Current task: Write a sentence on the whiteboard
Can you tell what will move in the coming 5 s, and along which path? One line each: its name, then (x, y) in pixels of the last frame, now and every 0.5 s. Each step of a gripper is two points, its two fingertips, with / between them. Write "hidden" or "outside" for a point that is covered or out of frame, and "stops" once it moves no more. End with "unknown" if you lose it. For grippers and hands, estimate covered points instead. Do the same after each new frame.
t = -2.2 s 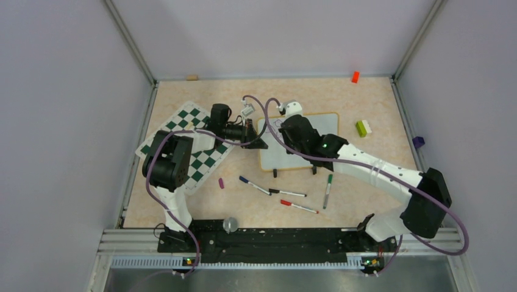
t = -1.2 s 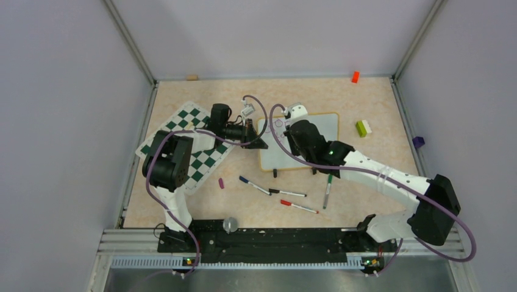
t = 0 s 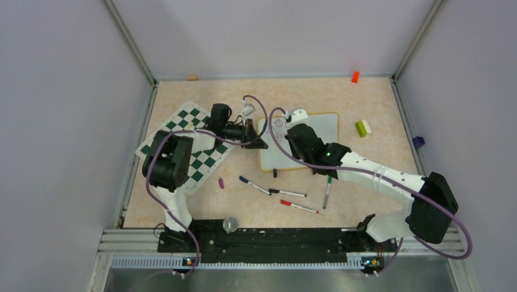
robot's right gripper: (295, 144)/(296, 143) (296, 138)/(298, 137) (297, 141)/(299, 140) (298, 142)/(300, 142) (298, 137)/(300, 137) (299, 135)/(301, 134) (304, 139)/(306, 139) stops

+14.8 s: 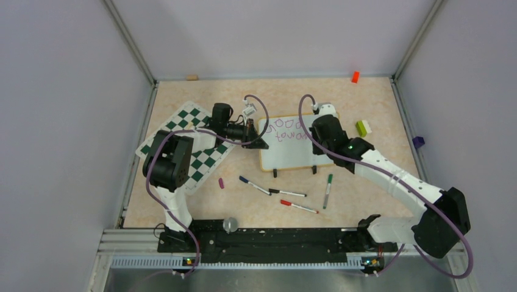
robot's right gripper: (315, 142)/(317, 142) (318, 142)/(320, 142) (318, 134)/(320, 134) (318, 132)/(320, 132) (319, 140)/(321, 140) (321, 142)/(323, 141) (316, 141)/(318, 141) (309, 148)/(310, 148) (316, 145)/(318, 145) (320, 143)/(322, 142) (321, 144)/(322, 143)

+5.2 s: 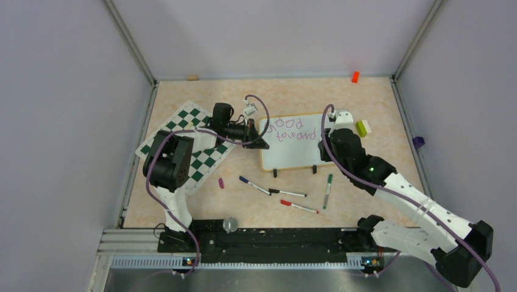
robot's right gripper: (320, 144)/(322, 143) (308, 151)/(310, 150) (287, 157)/(289, 156) (285, 157)/(287, 156) (285, 155)/(287, 155) (288, 155)/(289, 155) (289, 154)/(291, 154) (286, 155)/(288, 155) (287, 157)/(289, 156) (290, 155)/(291, 154) (290, 152)/(292, 152)

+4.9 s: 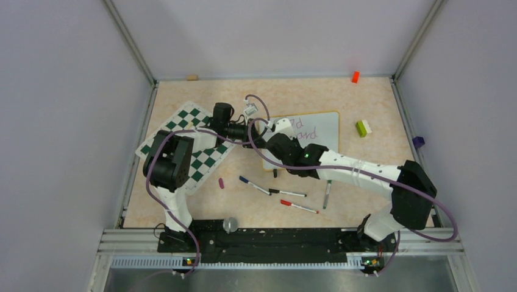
robot's right gripper: (290, 152)/(292, 151) (293, 161)/(295, 160) (290, 163)/(292, 162) (289, 153)/(290, 152) (296, 152)/(298, 152) (296, 152)/(297, 152) (294, 155)/(296, 154) (294, 153)/(296, 152) (294, 152)/(296, 151) (295, 151)/(297, 150) (296, 155)/(298, 154)

